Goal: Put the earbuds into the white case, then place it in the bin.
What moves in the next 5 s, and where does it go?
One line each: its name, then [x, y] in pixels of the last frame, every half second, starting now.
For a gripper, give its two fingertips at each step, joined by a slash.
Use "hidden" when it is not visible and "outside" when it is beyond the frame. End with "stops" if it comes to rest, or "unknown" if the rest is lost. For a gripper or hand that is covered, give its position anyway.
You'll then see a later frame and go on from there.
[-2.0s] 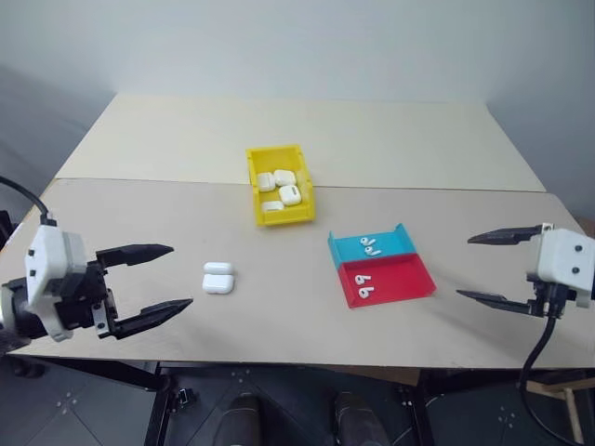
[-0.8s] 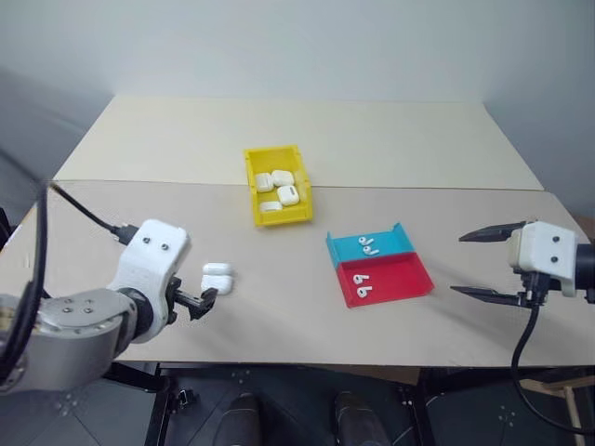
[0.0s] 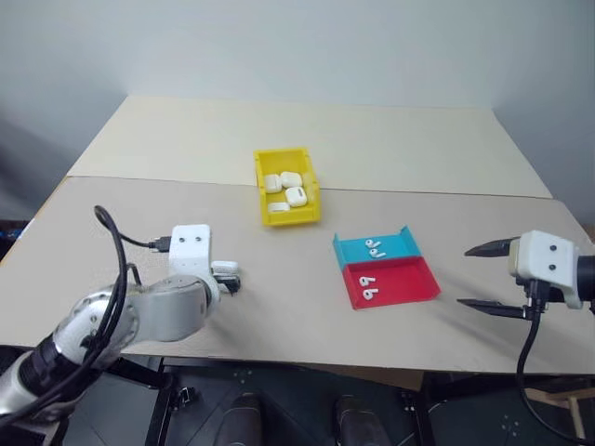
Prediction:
white earbud charging case: [224, 277] [224, 277] [225, 277] [225, 277] [229, 270] [246, 235] [263, 200] [265, 240] [276, 279] [275, 293] [277, 295]
left gripper: [197, 283]/[238, 282] [200, 282]/[240, 282] [205, 284]/[241, 287] [208, 283]/[241, 287] [214, 274]/[245, 279] [231, 235]/[265, 250] [249, 196]/[284, 221] [256, 232]/[286, 262] [267, 262]/[293, 303] [268, 274]/[291, 318] [270, 277]/[293, 321]
right gripper: [464, 254]/[456, 300] [465, 260]/[456, 306] [465, 262]/[454, 307] [467, 261]/[454, 306] [469, 257]/[454, 302] [465, 241]/[450, 286] [462, 224]/[447, 271] [431, 234]/[424, 285] [388, 259]/[394, 292] [375, 271]/[378, 301] [363, 279]/[366, 299]

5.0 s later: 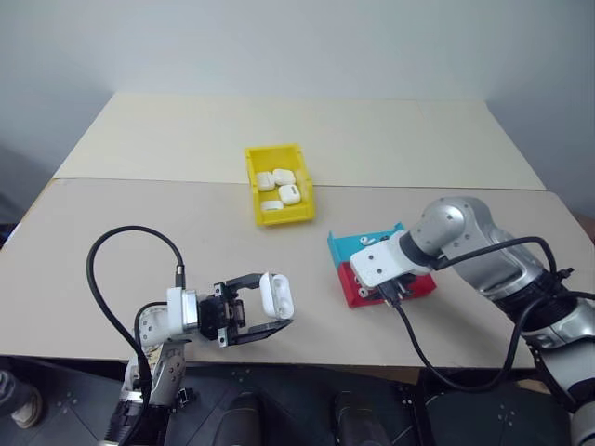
white earbud charging case: [277, 295] [279, 294] [279, 294] [280, 294] [282, 294] [283, 288] [289, 266] [309, 258] [313, 259] [317, 260] [319, 263]
white earbud: [365, 292] [365, 292] [365, 292] [365, 292] [365, 292] [366, 284] [365, 239] [351, 196] [338, 217] [324, 238] [323, 250]
left gripper: [270, 277]/[293, 321] [271, 275]/[295, 317] [271, 275]/[294, 317] [272, 275]/[296, 316] [274, 276]/[297, 316] [275, 271]/[299, 311] [278, 248]/[308, 293] [299, 241]/[328, 290] [303, 242]/[331, 291] [306, 243]/[335, 292] [309, 245]/[336, 295]
right gripper: [363, 279]/[366, 299] [363, 280]/[367, 300] [362, 282]/[366, 300] [361, 284]/[365, 300] [362, 288]/[364, 297] [362, 279]/[364, 289] [360, 231]/[360, 246] [343, 186]/[342, 207] [331, 207]/[330, 227] [318, 228]/[318, 248] [315, 226]/[316, 262]

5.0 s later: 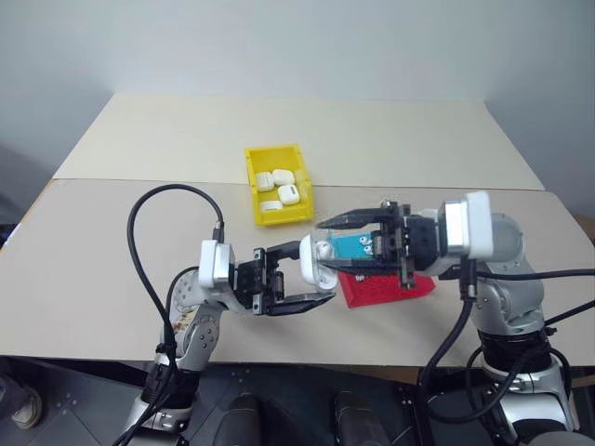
white earbud charging case: [319, 263] [301, 281] [293, 302] [298, 301] [302, 300] [303, 301] [303, 302] [304, 300] [305, 294] [312, 268] [325, 243]
white earbud: [323, 250] [305, 269] [296, 290] [301, 288] [304, 288] [306, 289] [307, 290] [308, 287] [307, 281] [314, 255] [328, 230]
white earbud: [371, 250] [369, 250] [367, 250] [366, 249] [365, 249] [365, 249] [365, 249] hidden hidden [369, 172] [388, 210]
white earbud: [366, 241] [364, 241] [363, 240] [361, 239] [361, 239] [361, 239] [360, 239] [363, 241] [372, 243] [380, 245] [374, 243]
left gripper: [309, 245]/[336, 295] [292, 261]/[315, 308] [284, 282]/[306, 327] [290, 281]/[311, 325] [293, 281]/[315, 325] [295, 282]/[316, 326] [296, 282]/[317, 326] [296, 280]/[319, 324] [296, 275]/[320, 317] [301, 252]/[329, 293] [314, 229]/[343, 272]
right gripper: [315, 226]/[316, 262] [347, 199]/[347, 234] [365, 210]/[373, 233] [361, 222]/[367, 241] [358, 232]/[363, 247] [359, 240]/[363, 252] [360, 242]/[363, 252] [359, 228]/[361, 237] [356, 189]/[356, 199] [366, 166]/[365, 181] [383, 200]/[384, 222]

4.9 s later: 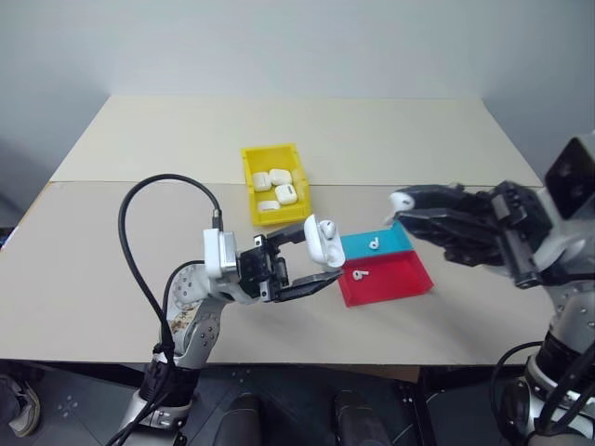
white earbud charging case: [324, 242] [327, 247] [327, 248] [329, 249] [328, 249] [329, 251] [337, 251] [340, 251] [334, 235] hidden hidden
white earbud: [400, 203] [343, 236] [339, 248] [339, 255] [337, 259] [337, 260] [344, 260] hidden hidden hidden hidden
left gripper: [313, 228]/[343, 271] [315, 233]/[344, 277] [316, 234]/[346, 278] [317, 235]/[346, 278] [317, 235]/[344, 278] [318, 237]/[345, 277] [324, 234]/[350, 274] [327, 233]/[351, 272] [322, 219]/[347, 256] [288, 194]/[316, 214] [252, 191]/[281, 204]
right gripper: [394, 193]/[395, 216] [339, 226]/[339, 245] [337, 239]/[337, 257] [335, 243]/[335, 266] [337, 231]/[337, 263] [351, 203]/[351, 230] [318, 228]/[318, 241] [304, 247]/[303, 253] [323, 204]/[323, 209] [347, 172]/[347, 176] [369, 187]/[369, 191]

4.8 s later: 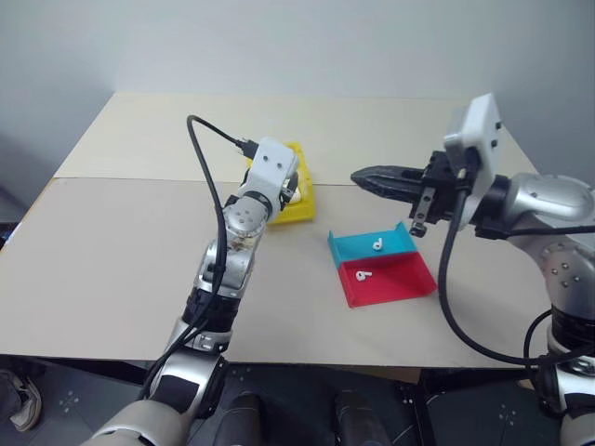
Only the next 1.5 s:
left gripper: [265, 184]/[295, 192] [231, 203]/[259, 222] [198, 221]/[224, 251] [167, 227]/[193, 265]
right gripper: [351, 175]/[351, 178] [396, 206]/[396, 209] [441, 237]/[441, 241] [481, 259]/[481, 263]

